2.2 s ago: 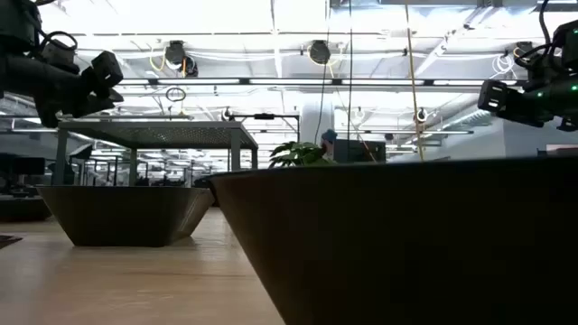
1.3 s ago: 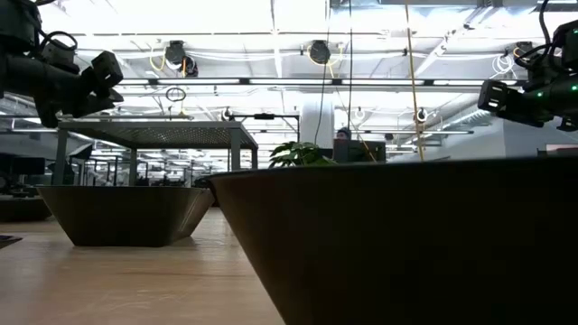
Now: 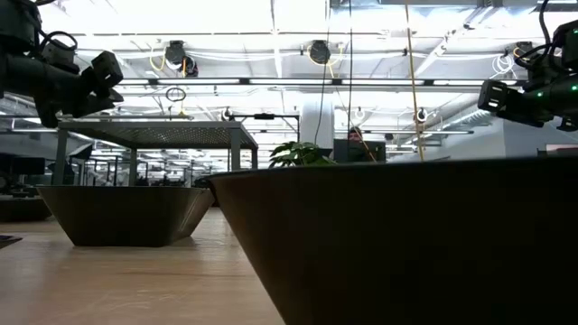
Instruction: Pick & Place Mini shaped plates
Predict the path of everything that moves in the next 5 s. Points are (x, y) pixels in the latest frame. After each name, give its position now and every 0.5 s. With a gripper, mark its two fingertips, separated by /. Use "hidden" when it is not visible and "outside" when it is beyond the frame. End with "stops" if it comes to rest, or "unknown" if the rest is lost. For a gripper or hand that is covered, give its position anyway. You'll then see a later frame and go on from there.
robot's left gripper: (118, 104)/(126, 98) (118, 104)/(126, 98) (118, 104)/(126, 98) (118, 104)/(126, 98) (118, 104)/(126, 98) (118, 104)/(126, 98) (119, 99)/(126, 92) (128, 89)/(132, 80) (123, 13)/(119, 1) outside (224, 21)/(225, 10)

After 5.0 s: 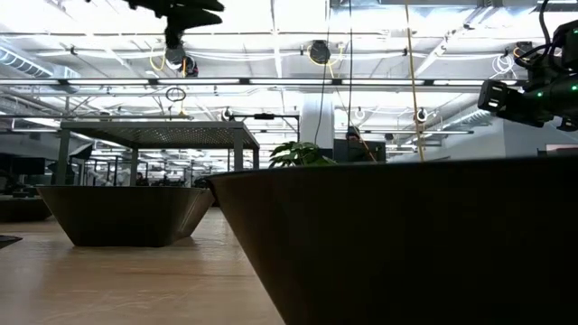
dark oval mini plate: (18, 209) (18, 209) (18, 209) (18, 209) (17, 209) (16, 208) (75, 168) (175, 79) (151, 96) (126, 113) (117, 120)
robot's left gripper: (224, 21)/(225, 10) (174, 103)/(179, 95) (88, 126)/(100, 123) (40, 164)/(49, 169) (23, 185)/(46, 206) (3, 204)/(5, 208) (78, 158)/(78, 158) (185, 68)/(186, 67) (163, 113)/(163, 113) (132, 117)/(133, 118) (148, 105)/(160, 108)

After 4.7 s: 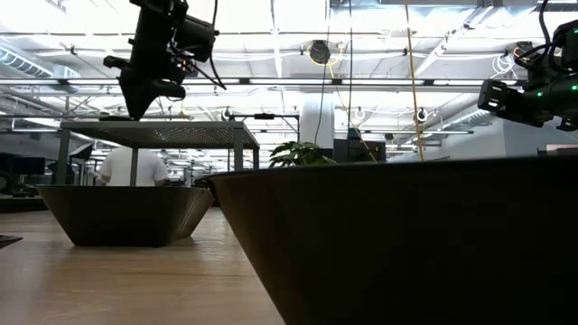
robot's left gripper: (130, 117)/(134, 119) (178, 96)/(193, 95) (205, 93)/(212, 90) (177, 147)/(184, 150) (162, 193)/(167, 206) (162, 208)/(166, 219) (176, 199)/(176, 199) (171, 136)/(171, 136) (128, 184)/(126, 193) (135, 212)/(136, 220) (155, 215)/(156, 216)

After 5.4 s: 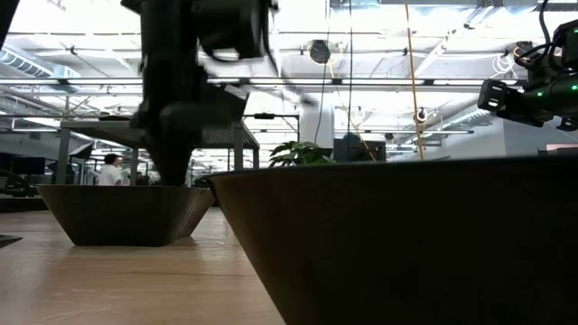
robot's left gripper: (168, 193)/(168, 193) (240, 49)/(241, 49) (239, 65)/(240, 65) (183, 108)/(183, 108) (175, 128)/(175, 129) (194, 103)/(200, 106) (230, 81)/(234, 78) (228, 99)/(234, 91) (132, 114)/(76, 82) (150, 198)/(94, 219) (146, 222)/(130, 229)

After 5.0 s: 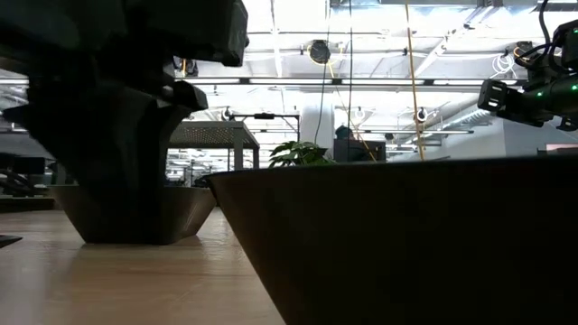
dark square mini plate: (134, 214) (186, 122) (238, 31) (223, 93) (215, 114) (214, 120) stops
robot's left gripper: (146, 222)/(130, 229) (198, 73)/(198, 72) (254, 23)/(255, 23) (231, 99)/(231, 99) (225, 119)/(225, 120) (234, 100)/(233, 104) (246, 49)/(257, 39) (170, 55)/(190, 34) outside outside outside

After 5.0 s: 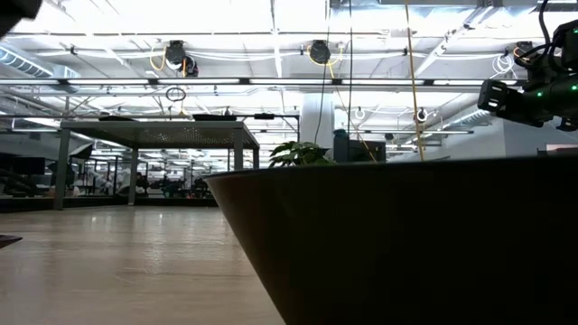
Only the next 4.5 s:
dark leaf-shaped mini plate: hidden hidden hidden hidden (172, 121) (200, 93) (202, 82) (161, 98) (137, 105) (127, 105)
robot's left gripper: outside outside outside outside (115, 124)/(116, 123) (228, 67)/(229, 67) (211, 79)/(211, 79) (164, 103)/(164, 103) (134, 100)/(134, 100) (124, 103)/(124, 103)

